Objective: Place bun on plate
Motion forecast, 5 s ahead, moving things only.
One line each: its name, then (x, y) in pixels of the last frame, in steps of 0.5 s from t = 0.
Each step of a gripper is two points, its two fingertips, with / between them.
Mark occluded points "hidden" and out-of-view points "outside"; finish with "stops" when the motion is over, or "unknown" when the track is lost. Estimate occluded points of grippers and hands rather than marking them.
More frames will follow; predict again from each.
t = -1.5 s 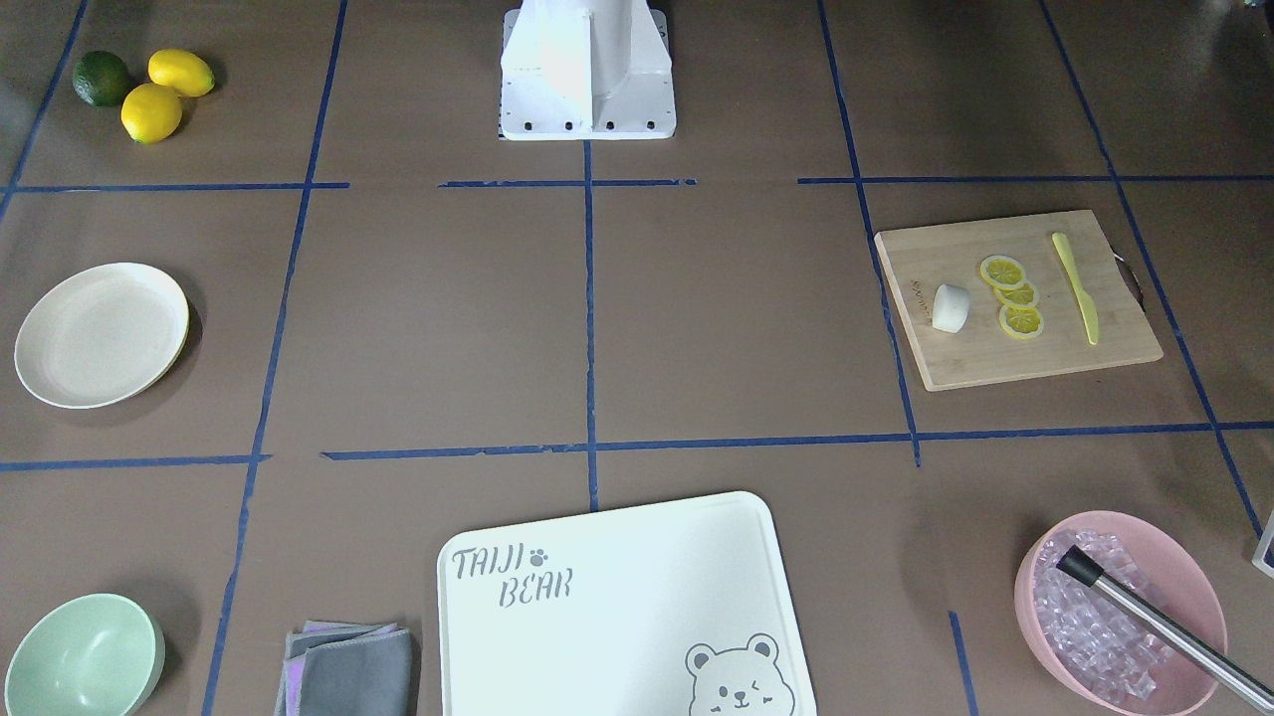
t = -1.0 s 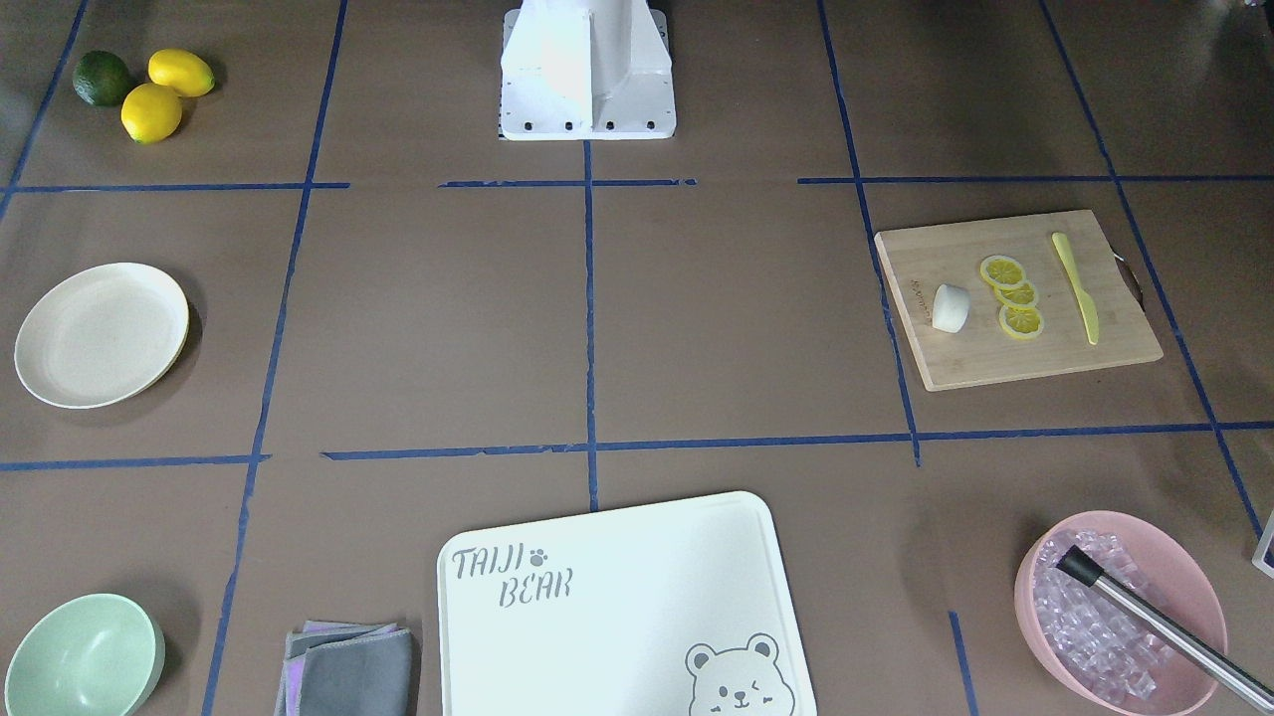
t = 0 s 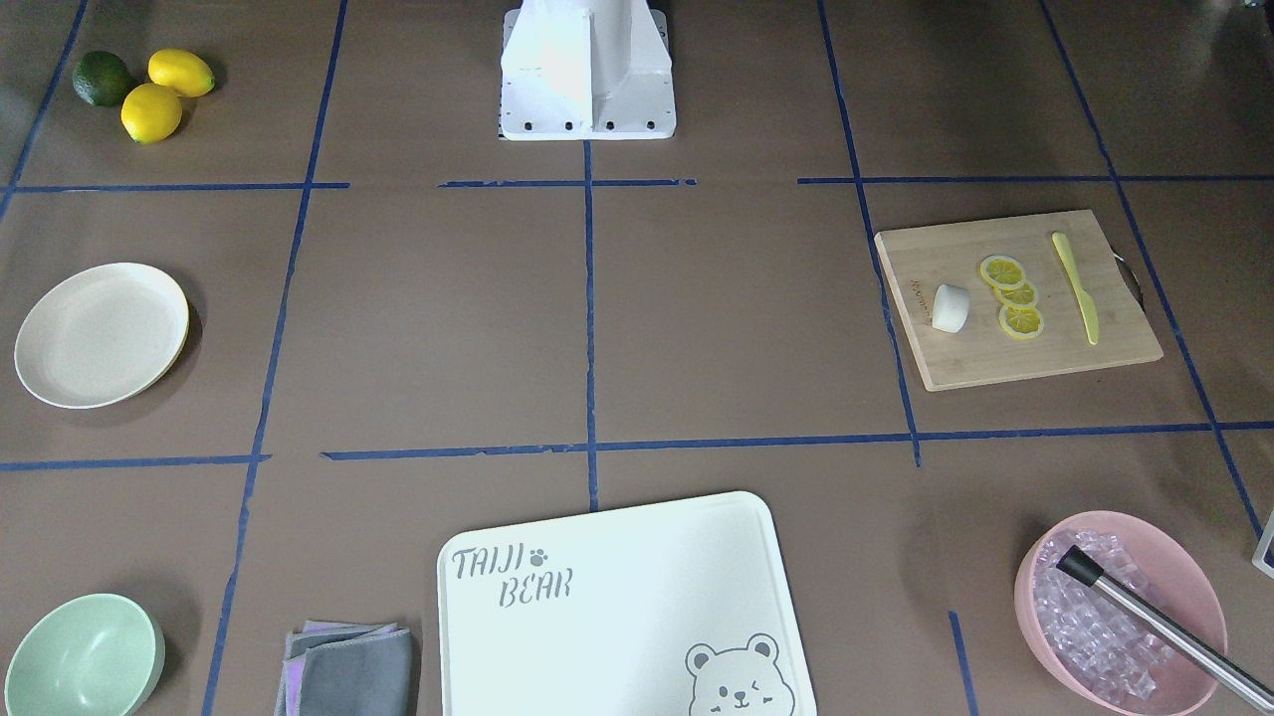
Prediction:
round white plate: (102, 334) (102, 334) (102, 334) (102, 334) (102, 334) (102, 331) (102, 320) (103, 309) (128, 304) (255, 323) (454, 327)
robot's right gripper: outside outside outside (32, 313)/outside (55, 313)/outside (62, 319)/outside (50, 327)/(27, 327) (47, 321)/(41, 321) (28, 294)/(26, 294) (179, 317)/(177, 317) (414, 316)/(411, 316)

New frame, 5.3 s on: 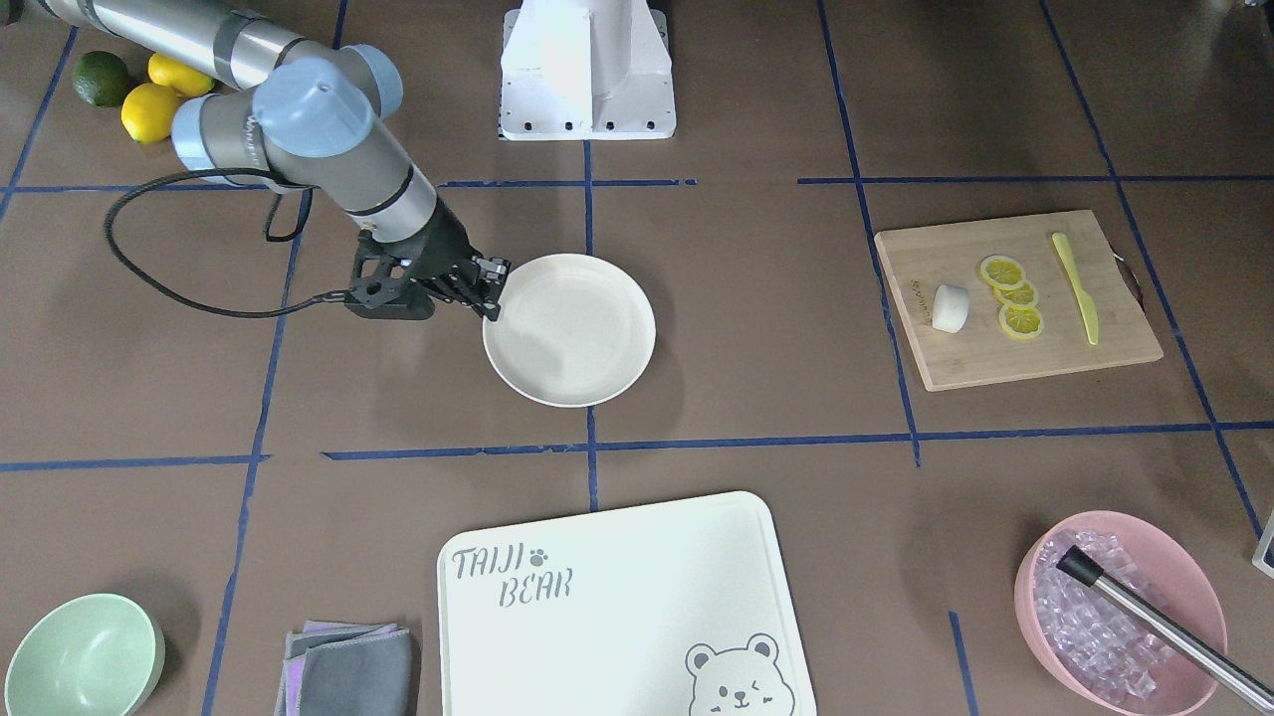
round white plate: (569, 330) (580, 334) (590, 338) stops
robot's left gripper: outside outside outside outside outside/(1245, 198) (1133, 215)/(1056, 218) (1038, 277)/(970, 282) (1000, 297)/(935, 302) (984, 301)/(920, 306) (980, 305)/(919, 310) (969, 308)/(929, 311)
robot's right gripper: (491, 314)/(488, 314) (529, 319)/(526, 319) (527, 320)/(523, 319) (541, 323)/(497, 320) (499, 328)/(433, 321) (382, 333)/(298, 330) (242, 335)/(143, 340) (78, 336)/outside (28, 333)/outside stops

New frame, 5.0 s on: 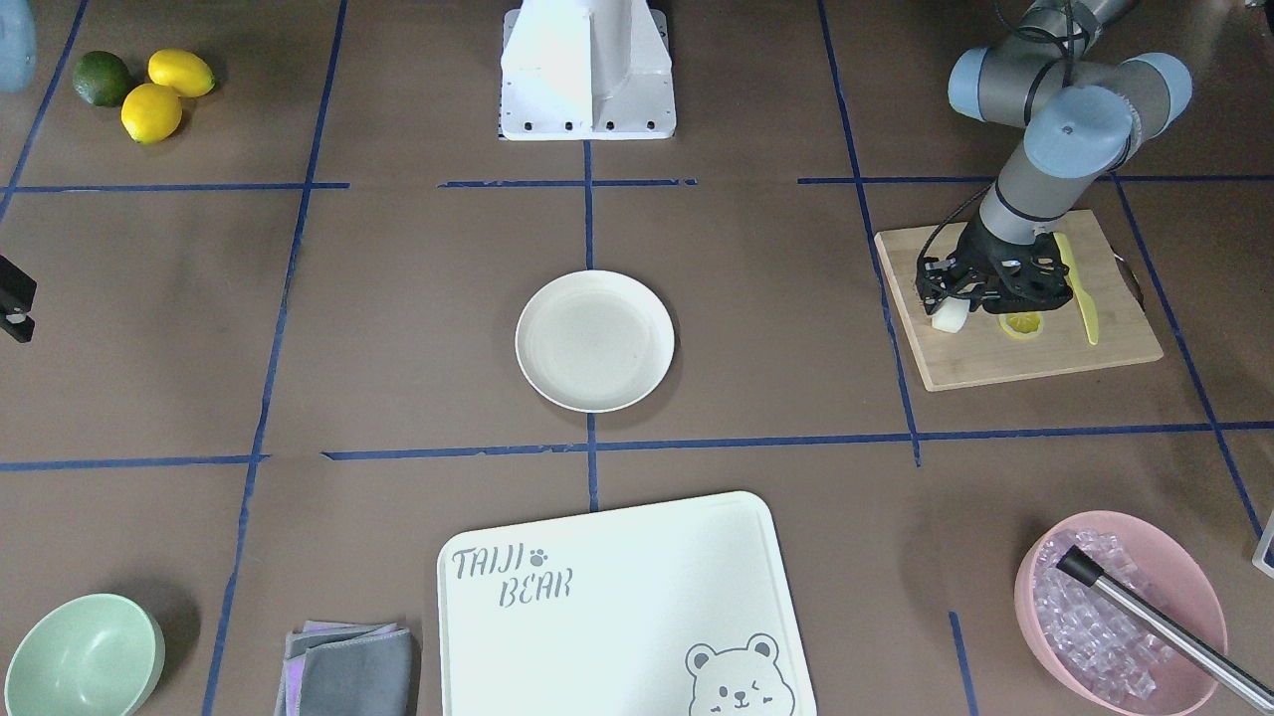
small white bun: (950, 308) (951, 310) (941, 314) (923, 320) (820, 322) (711, 325) (636, 326) (606, 326) (596, 326) stops
robot's left gripper: (969, 308)/(929, 311) (964, 308)/(935, 310) (955, 308)/(938, 309) (930, 316)/(911, 318) (856, 319)/(836, 322) (723, 316)/(703, 321) (639, 314)/(619, 319) (614, 321)/(595, 325) (603, 318)/(585, 321) (614, 317)/(572, 325) (625, 312)/(557, 324)
robot's right gripper: (25, 333)/outside (26, 333)/outside (25, 332)/outside (23, 322)/outside outside outside outside outside stops

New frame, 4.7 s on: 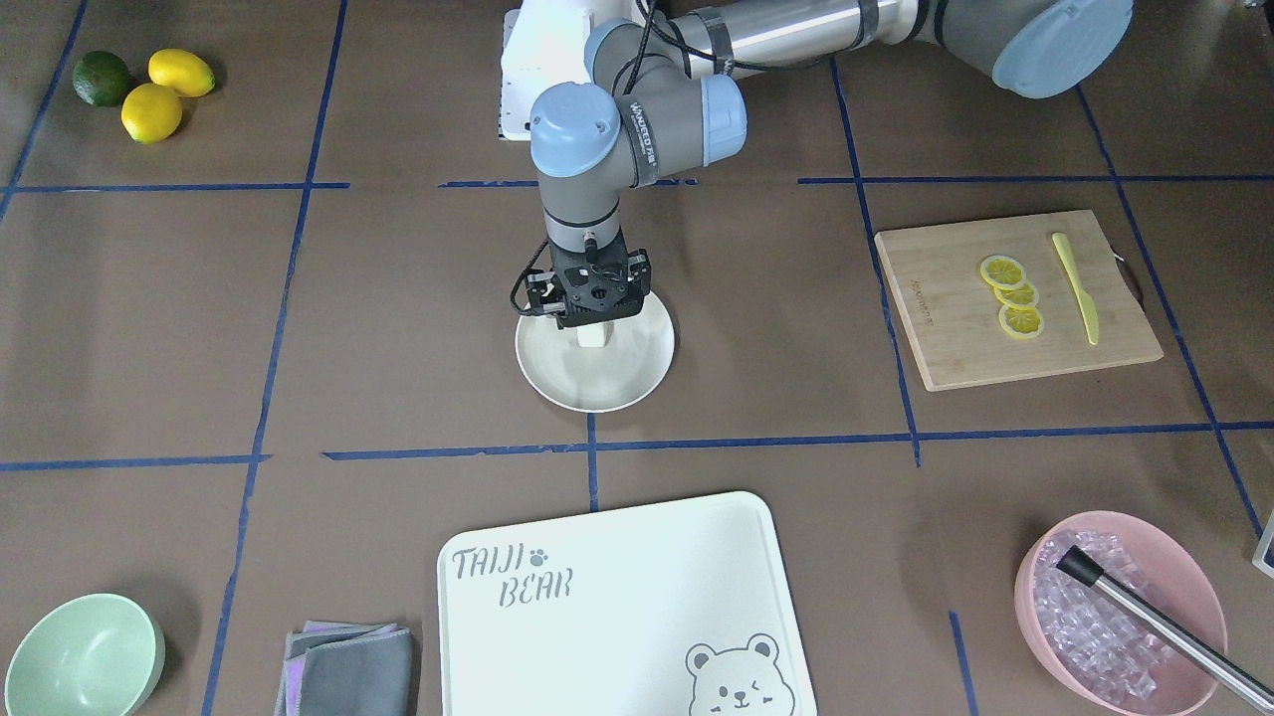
robot's left gripper: (620, 315)/(564, 325) (634, 314)/(564, 325) (763, 308)/(687, 312) (973, 322)/(886, 318) (1233, 319)/(1139, 307) outside outside outside outside stops

